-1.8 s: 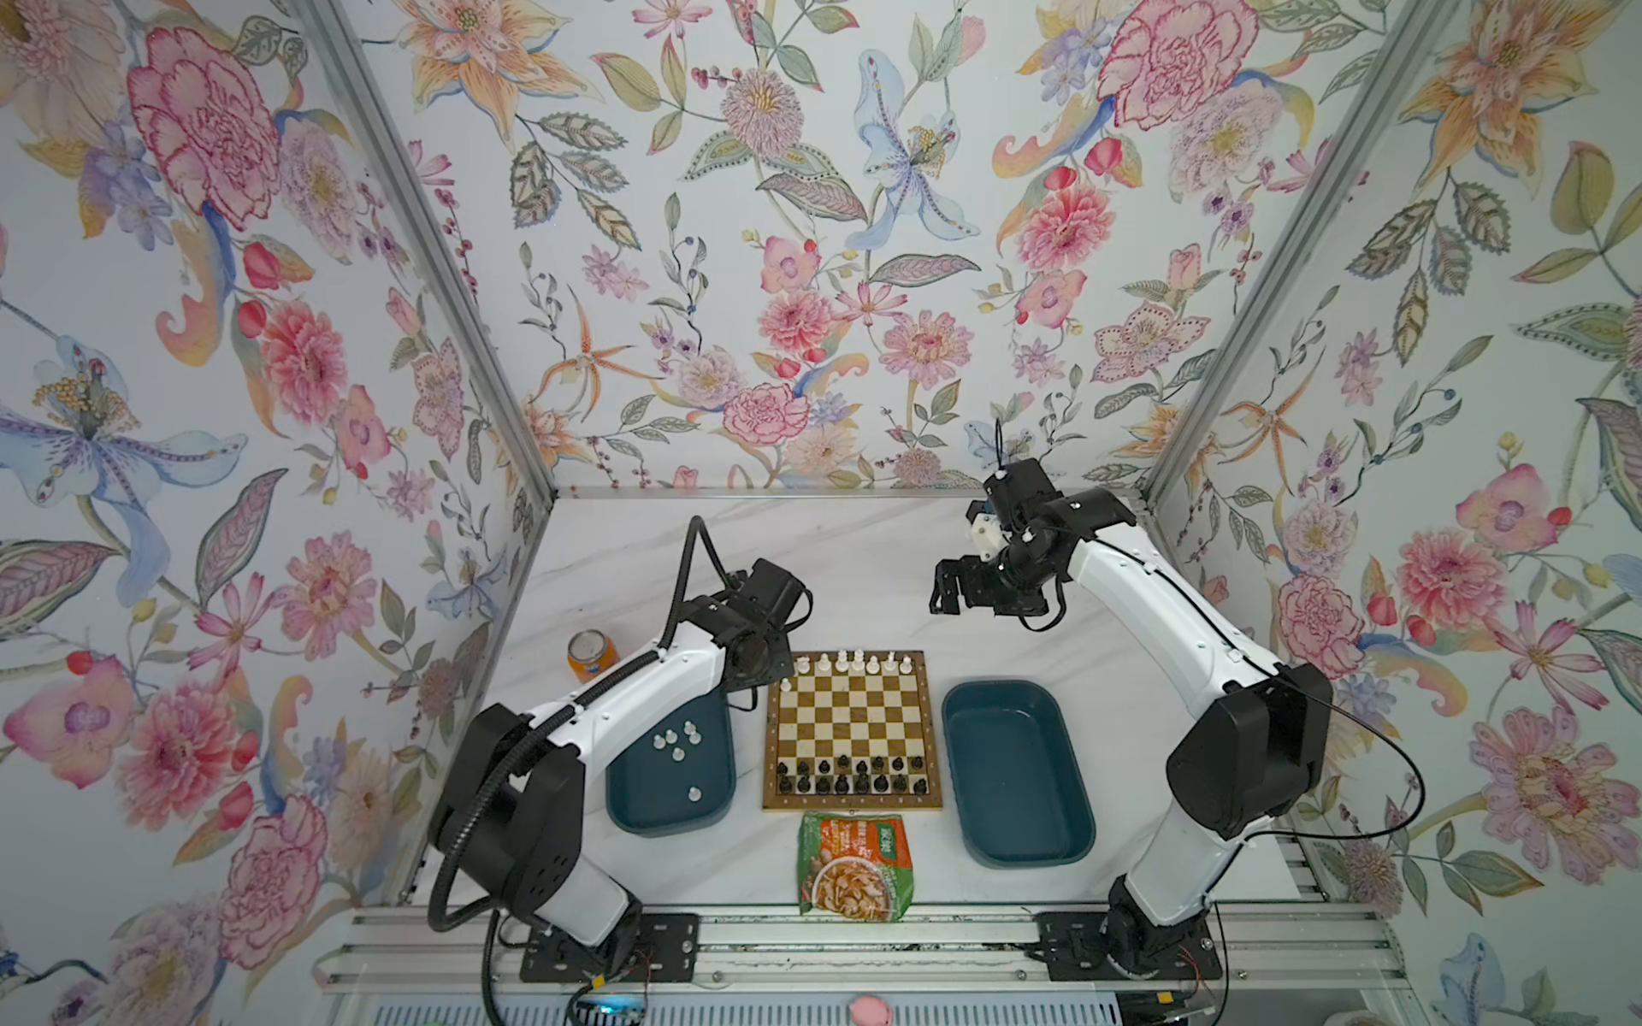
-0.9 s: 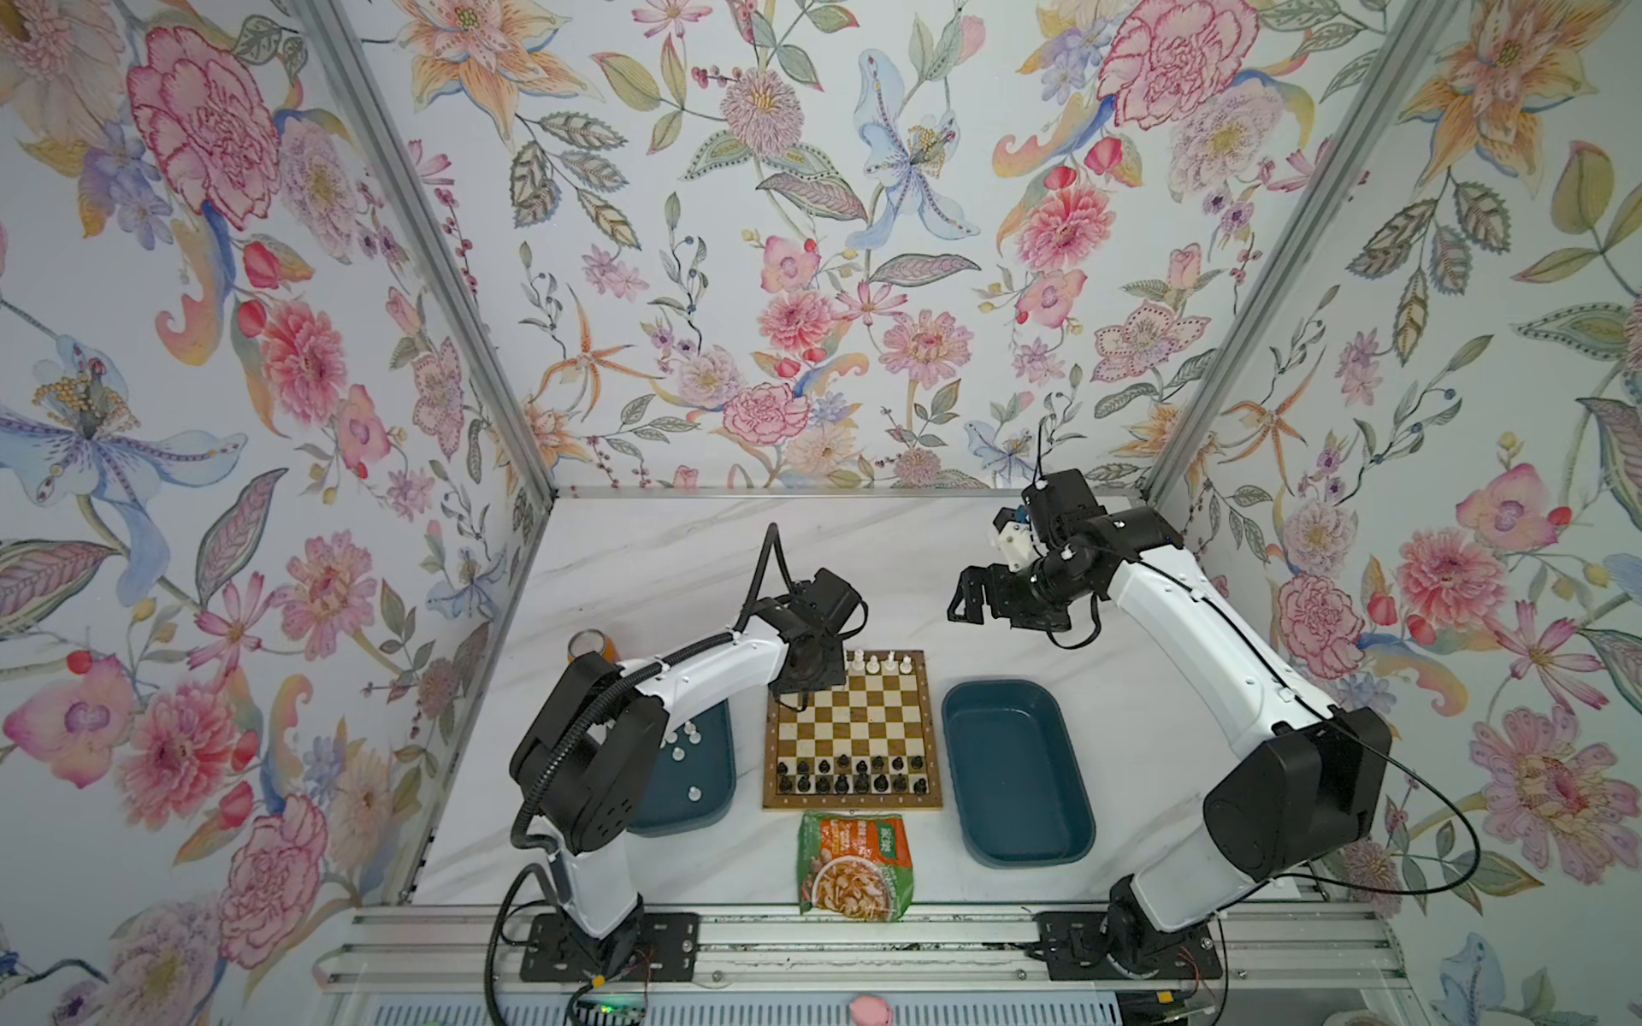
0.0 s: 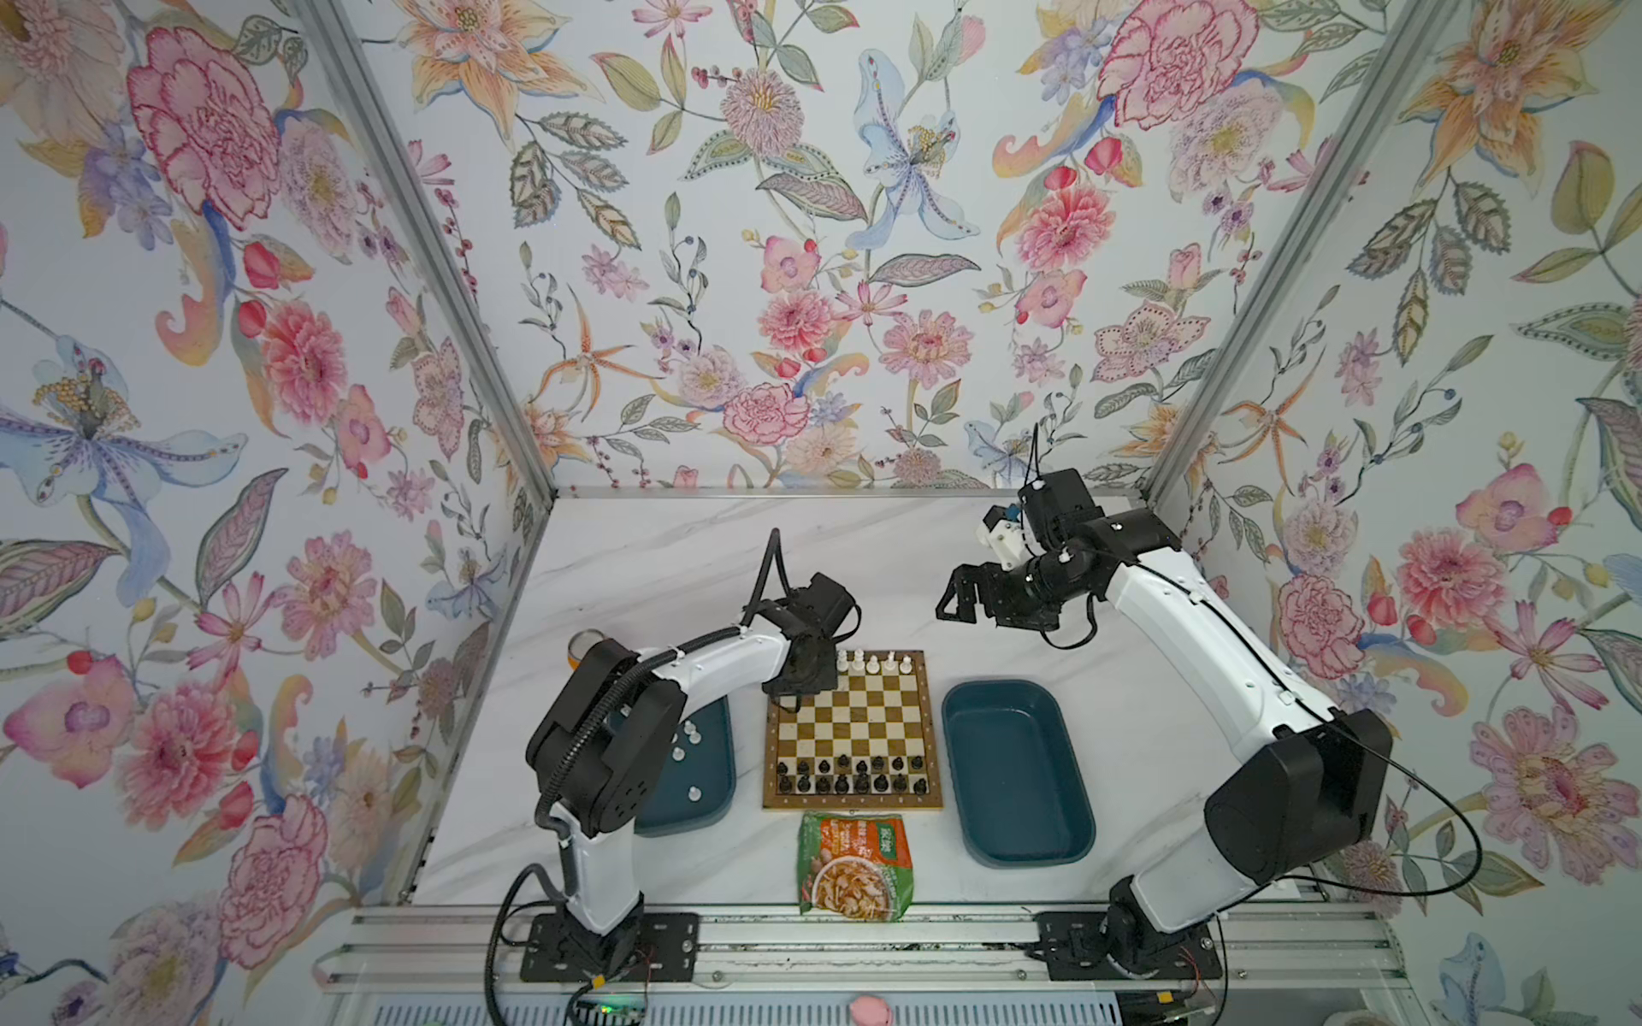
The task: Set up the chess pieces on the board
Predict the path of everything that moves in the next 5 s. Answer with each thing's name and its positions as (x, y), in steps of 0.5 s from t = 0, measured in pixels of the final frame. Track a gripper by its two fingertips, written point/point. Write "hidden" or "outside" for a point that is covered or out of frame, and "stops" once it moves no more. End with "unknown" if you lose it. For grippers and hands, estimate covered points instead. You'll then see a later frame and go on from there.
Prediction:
robot's left gripper: (804, 679)/(809, 679) (797, 680)/(811, 680) (797, 681)/(811, 681) (800, 681)/(814, 680) (798, 676)/(819, 675) (774, 629)/(796, 625) (655, 727)/(678, 717) (661, 769)/(679, 759) (668, 759)/(686, 750) stops
robot's right gripper: (938, 614)/(995, 621) (938, 614)/(995, 621) (937, 615)/(995, 622) (938, 615)/(995, 623) (937, 615)/(995, 623) (929, 596)/(987, 601) (869, 600)/(924, 595) (862, 604)/(916, 600) (868, 611)/(923, 607) stops

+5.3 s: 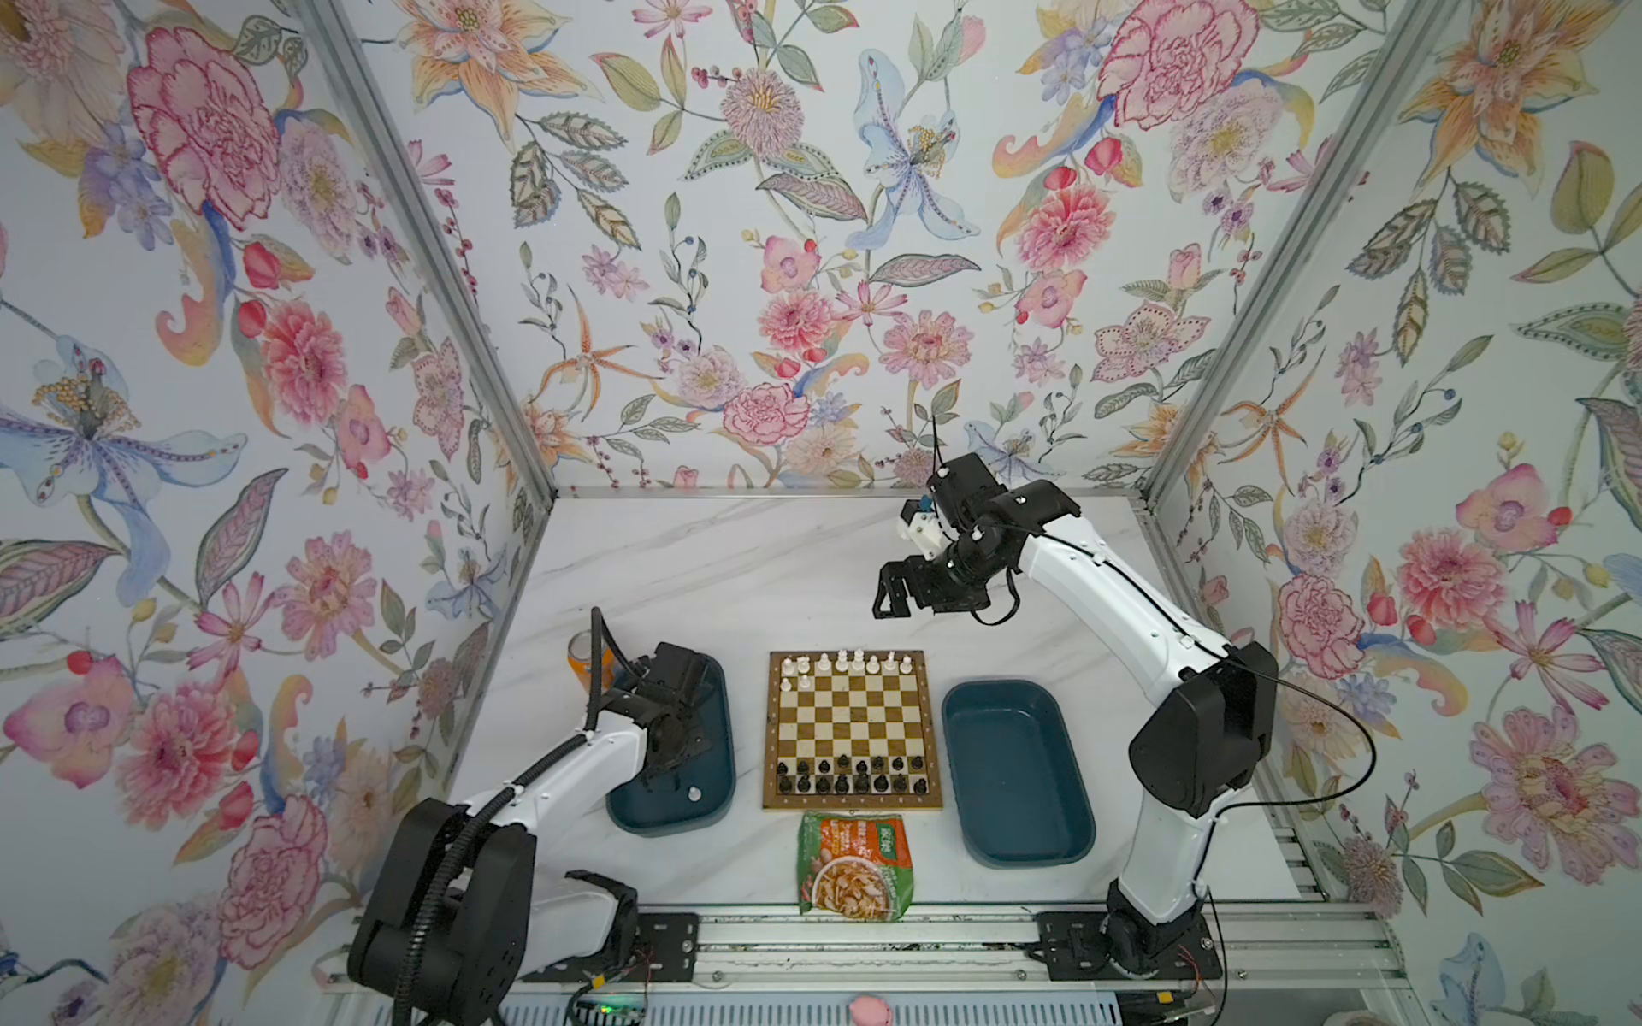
robot's left gripper: (669, 749)/(683, 744) (670, 751)/(683, 746) (674, 748)/(680, 745) (669, 743)/(675, 740) (672, 692)/(678, 689) (728, 646)/(735, 644) (829, 641)/(835, 641) (832, 673)/(839, 673) (827, 682)/(833, 682) stops
robot's right gripper: (876, 614)/(932, 609) (877, 612)/(933, 607) (877, 612)/(934, 606) (877, 612)/(934, 606) (877, 611)/(934, 606) (894, 609)/(952, 605) (952, 619)/(1012, 623) (975, 621)/(1035, 629) stops

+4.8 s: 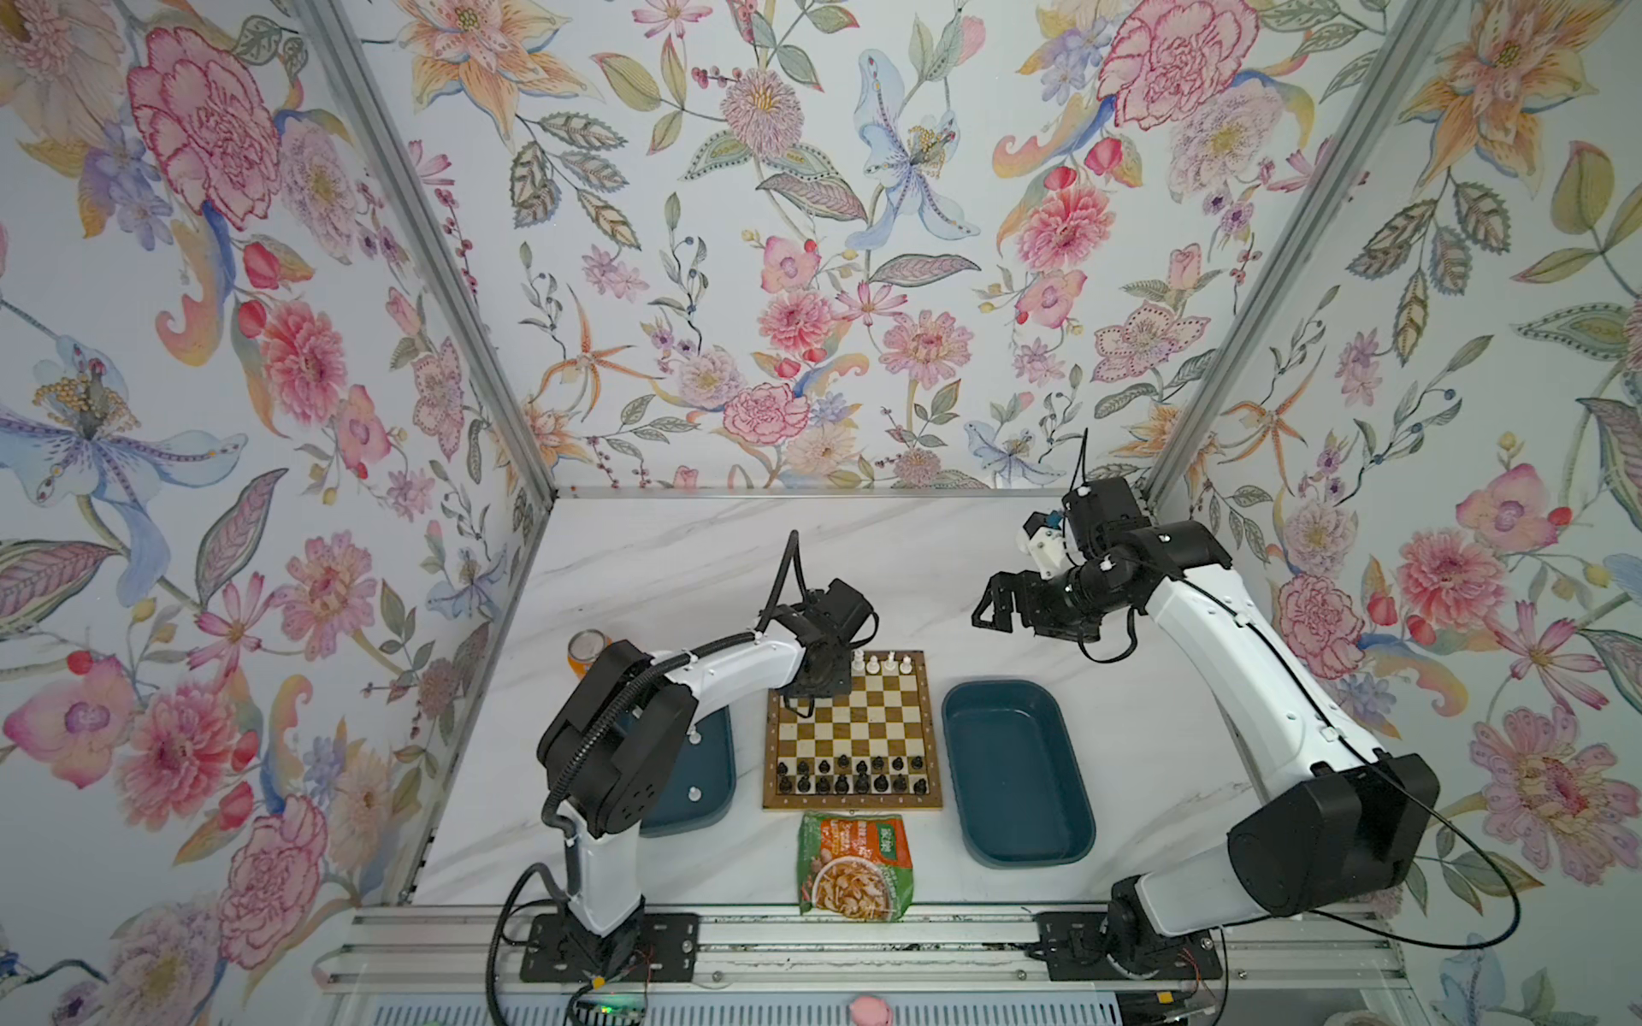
robot's left gripper: (814, 680)/(823, 680) (819, 676)/(827, 676) (820, 673)/(831, 674) (819, 664)/(835, 664) (799, 622)/(825, 620) (687, 716)/(715, 707) (680, 761)/(703, 750) (682, 741)/(701, 733) stops
robot's right gripper: (974, 621)/(1034, 629) (975, 620)/(1034, 629) (975, 620)/(1035, 629) (976, 619)/(1036, 629) (956, 610)/(1015, 616) (883, 598)/(938, 596) (852, 604)/(907, 597) (863, 601)/(919, 596) stops

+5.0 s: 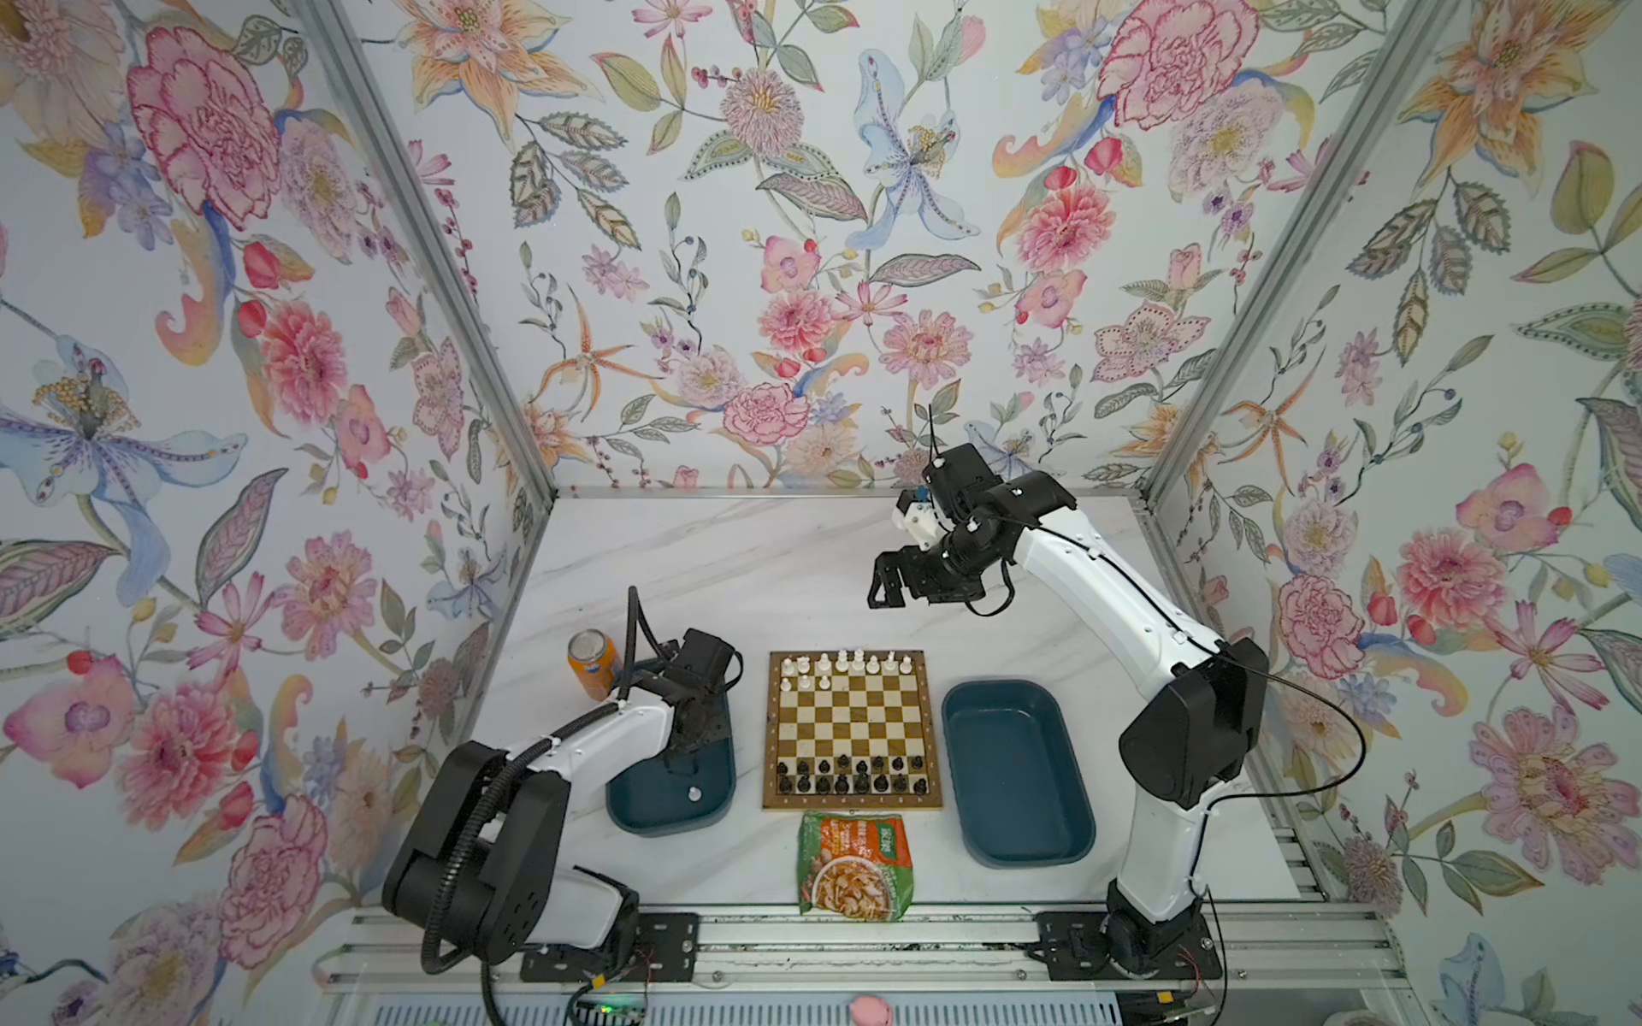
robot's left gripper: (690, 732)/(699, 729) (690, 727)/(696, 725) (735, 671)/(741, 670) (827, 672)/(834, 672) (848, 677)/(855, 677) (846, 677)/(853, 677) (838, 671)/(845, 671) (836, 675)/(845, 675) (834, 670)/(853, 671) (833, 637)/(854, 637) (712, 657)/(734, 651)
robot's right gripper: (870, 604)/(927, 599) (870, 604)/(927, 599) (890, 618)/(947, 614) (964, 628)/(1025, 632) (979, 629)/(1039, 636) (982, 627)/(1042, 635) (982, 626)/(1043, 635) (981, 625)/(1041, 635) (980, 621)/(1040, 631) (971, 607)/(1030, 616) (913, 602)/(970, 603)

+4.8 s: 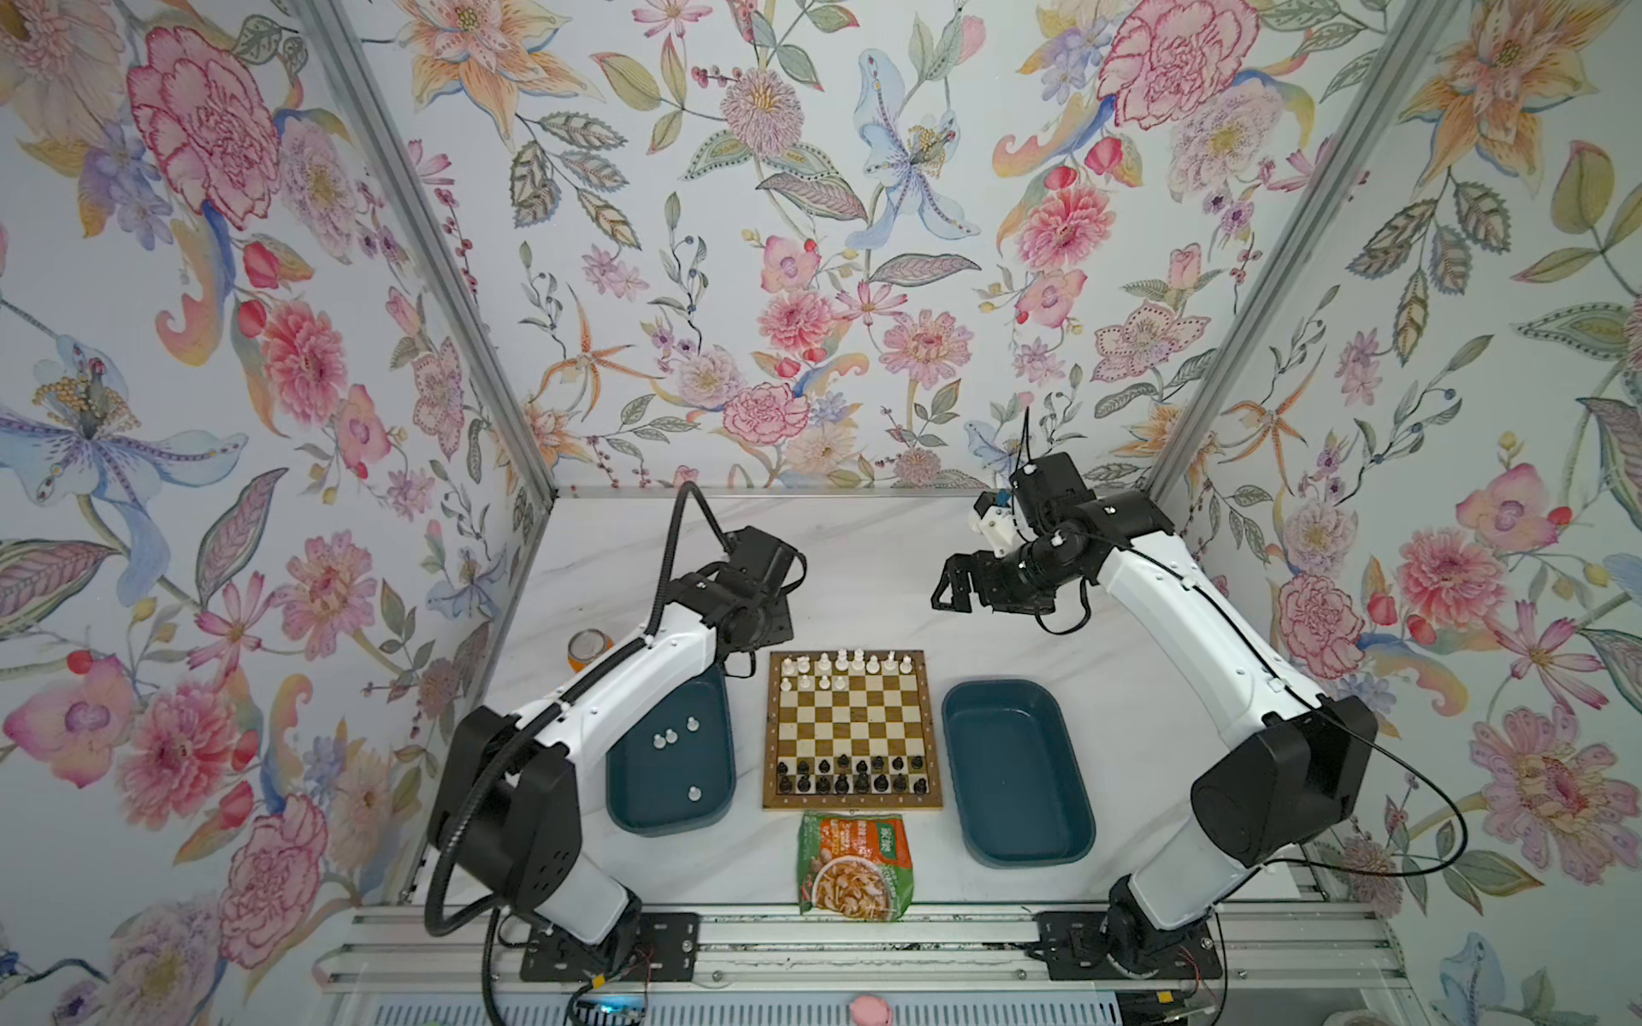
robot's left gripper: (752, 626)/(774, 622) (675, 708)/(700, 699) (668, 727)/(690, 720) (680, 715)/(697, 711) stops
robot's right gripper: (934, 604)/(991, 606) (881, 600)/(936, 597) (866, 602)/(922, 597) (869, 602)/(927, 598) stops

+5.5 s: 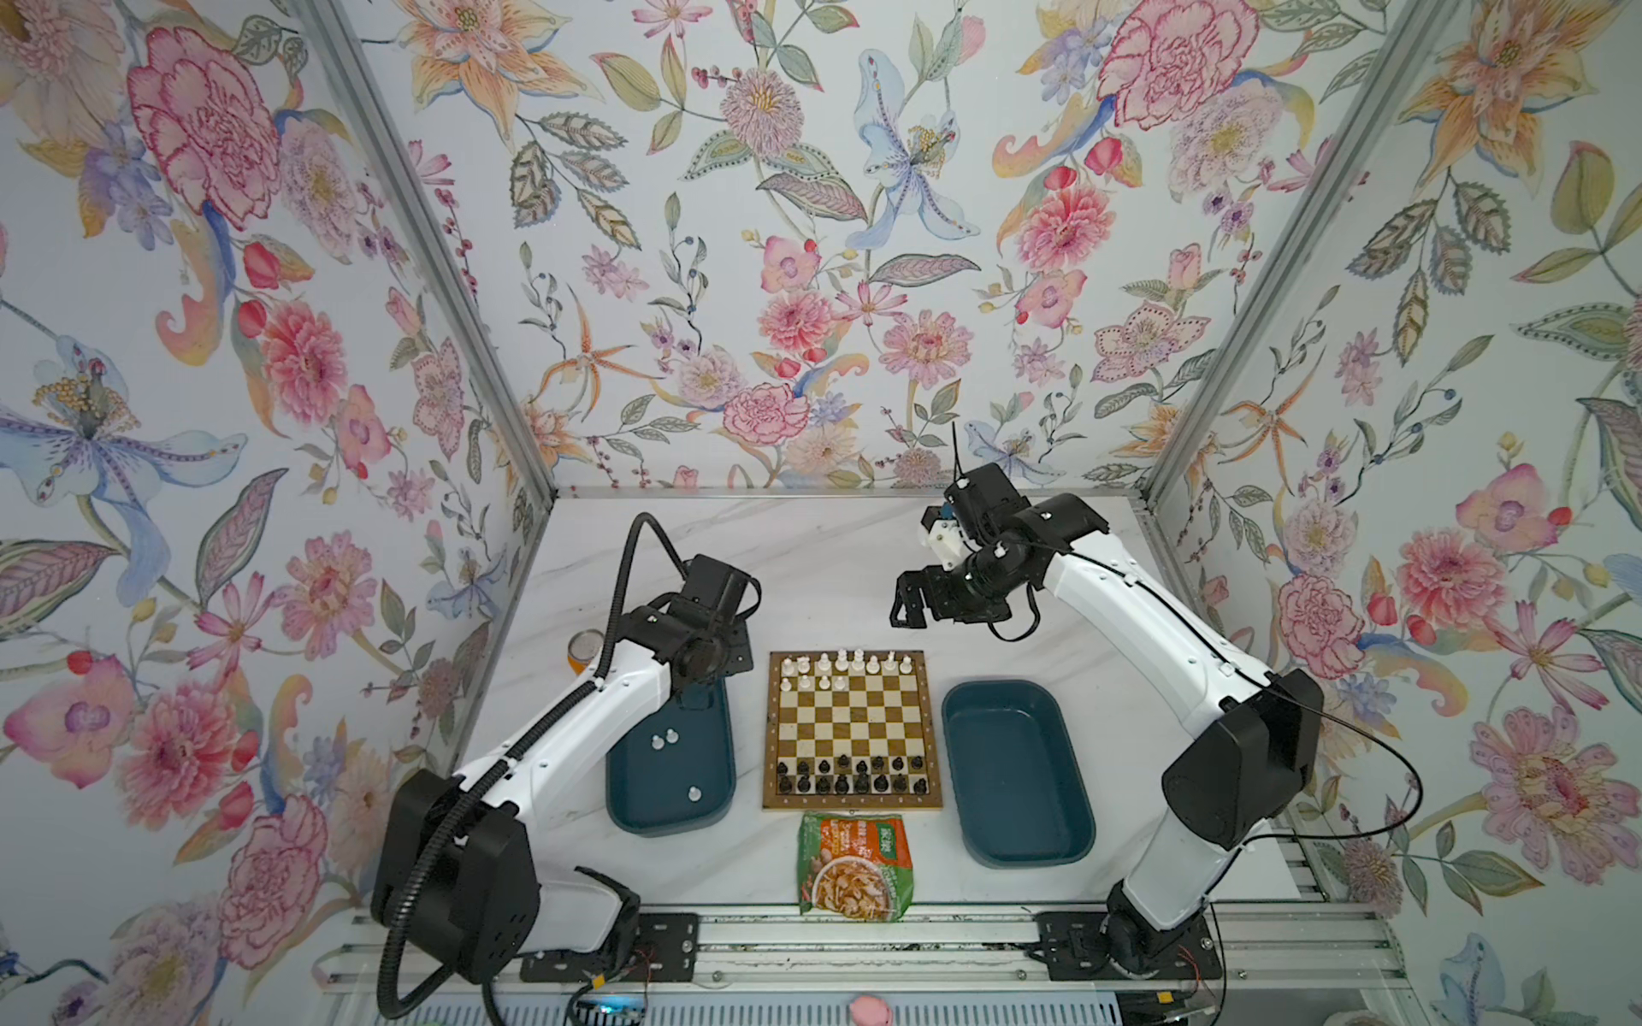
robot's left gripper: (721, 653)/(727, 652) (850, 662)/(855, 663) (869, 678)/(874, 679) (854, 681)/(860, 682) (854, 675)/(860, 675) (855, 673)/(862, 674) (853, 675)/(863, 676) (851, 673)/(868, 674) (821, 597)/(842, 595) (664, 657)/(689, 649) (648, 721)/(672, 712)
robot's right gripper: (893, 621)/(953, 617) (958, 641)/(1021, 644) (987, 645)/(1049, 653) (989, 643)/(1050, 653) (988, 644)/(1049, 654) (988, 641)/(1049, 652) (987, 642)/(1048, 652) (987, 642)/(1047, 652) (973, 624)/(1033, 632) (904, 609)/(963, 606) (835, 610)/(893, 599)

